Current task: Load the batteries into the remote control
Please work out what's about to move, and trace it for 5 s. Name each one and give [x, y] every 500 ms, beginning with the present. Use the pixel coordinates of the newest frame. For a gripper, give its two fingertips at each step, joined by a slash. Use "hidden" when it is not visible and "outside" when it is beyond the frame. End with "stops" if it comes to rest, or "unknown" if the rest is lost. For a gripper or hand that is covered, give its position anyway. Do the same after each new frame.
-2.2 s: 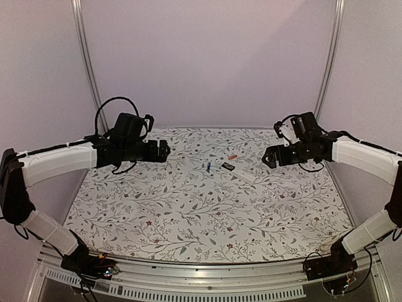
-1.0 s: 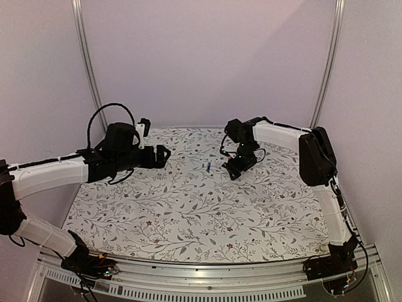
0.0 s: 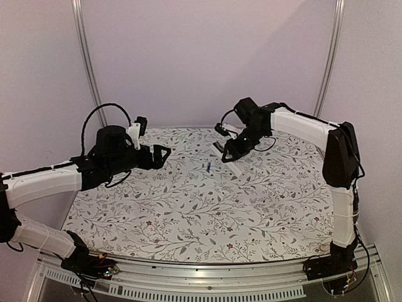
white remote control: [227, 159] [219, 124] [211, 116] [213, 120] [217, 127] [221, 161] [223, 200] [224, 205] [224, 205] [227, 197] [226, 173]
white battery cover: hidden [216, 125] [209, 117] [211, 120] [215, 127] [220, 160] [222, 198] [224, 203] [224, 203] [226, 195] [226, 171]
robot's left gripper: [150, 149]/[171, 151] [184, 143]/[195, 153] [212, 140]/[219, 151] [219, 137]/[221, 142] [219, 146]/[221, 151] [202, 178]/[203, 185] [205, 209]/[204, 217] [209, 210]/[207, 218] [209, 209]/[206, 217] [195, 169]/[199, 201] [169, 136]/[182, 142]
robot's right gripper: [224, 161]/[228, 159] [215, 124]/[217, 123] [207, 115]/[208, 114] [208, 118]/[208, 117] [213, 123]/[212, 119] [243, 167]/[245, 156] [243, 208]/[243, 189] [240, 213]/[240, 197] [240, 208]/[240, 199] [242, 204]/[243, 195] [243, 176]/[246, 166]

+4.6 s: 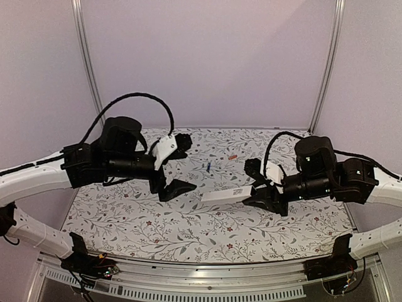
white remote control: [227, 196] [226, 170] [225, 160] [224, 155] [225, 152] stops
white battery cover: [227, 194] [226, 167] [224, 157] [223, 152] [225, 149] [227, 148] [228, 147] [228, 147] [228, 148] [226, 149] [225, 148]
robot's left gripper: [187, 157]/[196, 188] [175, 139]/[186, 144] [194, 149]/[197, 145] [200, 145]/[202, 142] [202, 149]/[205, 145] [202, 145]/[204, 142] [202, 144]/[203, 140] [200, 144]/[202, 141] [198, 143]/[200, 141] stops
robot's right gripper: [243, 201]/[245, 192] [243, 175]/[246, 165] [241, 167]/[244, 157] [240, 165]/[243, 154] [240, 162]/[244, 151] [242, 162]/[246, 151] [244, 161]/[248, 150] [244, 161]/[248, 150] [244, 162]/[248, 152] [242, 163]/[246, 153] [241, 166]/[245, 156]

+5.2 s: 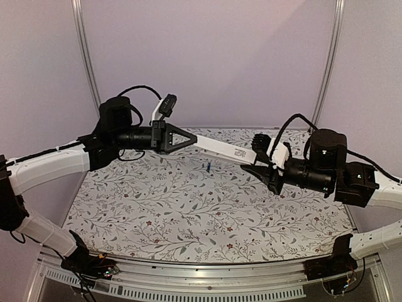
white remote control: [229, 154] [245, 154] [242, 167] [238, 180] [230, 189] [221, 198] [219, 202] [219, 199] [220, 182] [224, 156] [227, 151]
white battery cover: [225, 147] [212, 138] [199, 164] [185, 189] [187, 194] [187, 194] [187, 194] [187, 194] hidden [187, 194] [187, 194]
robot's left gripper: [196, 138]/[196, 138] [183, 131]/[183, 131] [174, 162]/[174, 162] [169, 184]/[169, 184] [158, 187]/[170, 176] [172, 159]/[177, 177] [197, 187]/[196, 216] [205, 201]/[205, 215] [205, 188]/[207, 196] [209, 167]/[215, 173] [217, 162]/[223, 168]
robot's right gripper: [241, 166]/[245, 156] [257, 165]/[263, 156] [269, 171]/[274, 163] [252, 187]/[255, 178] [246, 197]/[248, 187] [241, 201]/[241, 190] [237, 206]/[237, 195] [236, 204]/[236, 194] [240, 178]/[249, 156] [239, 144]/[251, 145] [227, 143]/[233, 147]

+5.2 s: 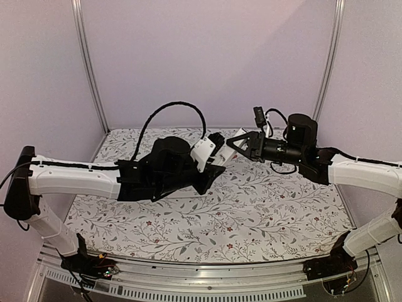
white remote control: [229, 150] [248, 148] [269, 147] [271, 149] [267, 151] [264, 153] [262, 151] [261, 151] [260, 152] [259, 156] [255, 165]
blue battery: hidden hidden [209, 167] [209, 167] [209, 167] [209, 167] [209, 167] [209, 168] hidden hidden [216, 174]
robot's left gripper: [217, 163]/[223, 169] [211, 148]/[226, 163] [221, 152]/[233, 162] [220, 158]/[231, 164] [223, 155]/[233, 160] [210, 156]/[221, 160] [202, 159]/[212, 162] [204, 165]/[212, 168] [206, 167]/[208, 168] [204, 175]/[206, 176] [209, 178]/[210, 179]
robot's right gripper: [229, 141]/[232, 144] [255, 138]/[257, 141] [275, 137]/[276, 140] [276, 140]/[278, 143] [275, 142]/[277, 144] [267, 142]/[269, 145] [266, 141]/[268, 144] [264, 142]/[267, 144] [263, 142]/[266, 145] [262, 144]/[264, 147] [261, 155]/[262, 157]

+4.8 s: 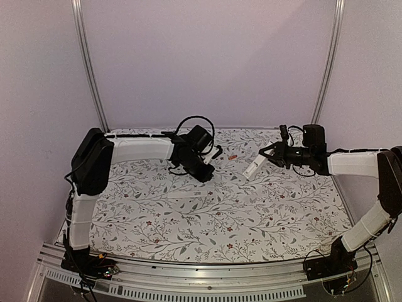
white remote control: [258, 163] [249, 167] [236, 168] [231, 168] [231, 168] [230, 168] [230, 169] [228, 172] [227, 174] [226, 175] [224, 176]
blue battery: [212, 176] [222, 171] [223, 169] [223, 173] [223, 176] hidden hidden hidden [220, 186] [219, 188] [218, 191]
robot's left gripper: [208, 178]/[210, 179] [220, 173]/[221, 174] [221, 171]/[222, 172] [220, 177]/[221, 178] [220, 179]/[221, 180] [219, 179]/[223, 181] [217, 176]/[226, 182] [215, 162]/[228, 172] [205, 172]/[207, 188] [211, 186]/[209, 197] [215, 193]/[213, 201]
robot's right gripper: [261, 151]/[263, 154] [254, 157]/[255, 160] [240, 160]/[241, 163] [233, 159]/[233, 162] [232, 159]/[233, 162] [232, 160]/[232, 162] [231, 160]/[232, 163] [231, 159]/[231, 162] [230, 164]/[230, 167] [226, 168]/[226, 171] [225, 168]/[224, 171]

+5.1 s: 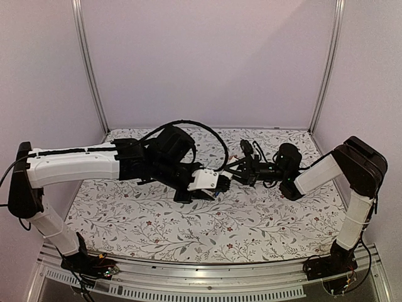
white remote control: [224, 176] [223, 177] [223, 177] [223, 177] [223, 177] [227, 174] [231, 174] [237, 179] [245, 185] [253, 184] [266, 181]
blue battery: [217, 191] hidden hidden hidden hidden [222, 181] [223, 186] [230, 190] [240, 192] stops
robot's left gripper: [215, 192]/[213, 200] [217, 193]/[216, 199] [218, 193]/[217, 197] [221, 193]/[221, 196] [221, 187]/[220, 195] [217, 176]/[221, 185] [221, 177]/[224, 180] [207, 186]/[214, 191] [213, 194]/[221, 199] [214, 197]/[224, 201] [230, 189]/[241, 195]
robot's right gripper: [225, 168]/[224, 171] [224, 169]/[223, 173] [224, 169]/[223, 173] [224, 168]/[223, 171] [223, 171]/[223, 175] [228, 164]/[229, 168] [230, 163]/[231, 166] [237, 170]/[240, 171] [239, 172]/[244, 171] [246, 172]/[252, 170] [269, 164]/[274, 163]

